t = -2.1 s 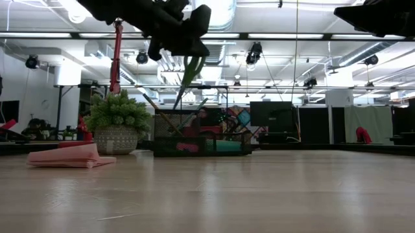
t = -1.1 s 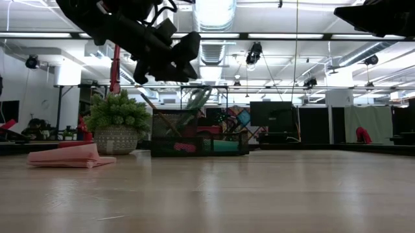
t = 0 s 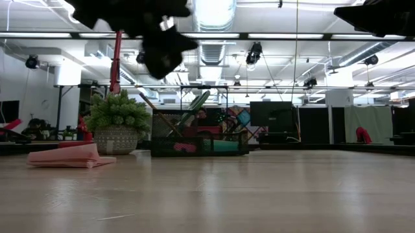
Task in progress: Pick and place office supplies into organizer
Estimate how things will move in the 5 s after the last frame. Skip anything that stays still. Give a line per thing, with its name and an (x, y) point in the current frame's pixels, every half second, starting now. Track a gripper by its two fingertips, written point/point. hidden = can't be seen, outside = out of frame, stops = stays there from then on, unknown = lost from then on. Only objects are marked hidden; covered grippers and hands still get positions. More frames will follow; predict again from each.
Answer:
pink paper notes: (71, 157) (71, 157) (71, 157) (71, 158) (73, 158) (73, 156) (72, 152) (112, 130) (202, 80) (232, 87) (231, 109)
robot's left gripper: (195, 39)/(187, 13) (97, 94)/(92, 76) (73, 133)/(62, 129) (76, 154)/(66, 157) (76, 158)/(67, 164) (72, 161)/(71, 162) (73, 146)/(73, 146) (106, 114)/(106, 114) (208, 48)/(208, 48) (230, 73)/(230, 73) (233, 98)/(233, 98)

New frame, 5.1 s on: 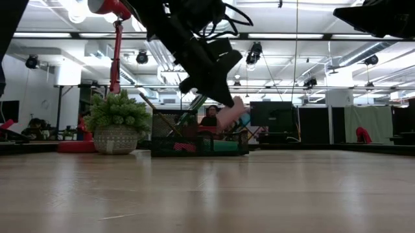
pink paper notes: (230, 114) (223, 116) (218, 120) (214, 124) (214, 129) (215, 135) (216, 140) stops
robot's left gripper: (229, 100)/(229, 100) (221, 102)/(221, 102) (217, 107)/(217, 107) (215, 115)/(215, 115) (214, 116)/(214, 116) (214, 122)/(216, 122) (215, 119)/(224, 122) (220, 110)/(230, 113) (251, 90)/(260, 86) (269, 53)/(271, 50) (253, 22)/(253, 21)

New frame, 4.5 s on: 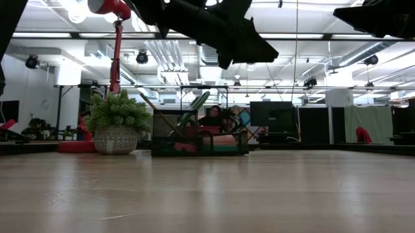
robot's left gripper: (269, 53)/(271, 50) (253, 22)/(253, 21) (182, 23)/(182, 23) (128, 35)/(128, 34) (115, 46)/(115, 46) (103, 49)/(103, 49) (102, 62)/(102, 62) stops
robot's right gripper: (334, 15)/(334, 15) (334, 15)/(334, 15) (334, 15)/(334, 15) (334, 15)/(334, 15) (334, 15)/(334, 15) (333, 16)/(333, 16) (327, 31)/(327, 31) (320, 54)/(320, 54) (314, 65)/(314, 65) (318, 68)/(318, 68) (318, 67)/(318, 67)

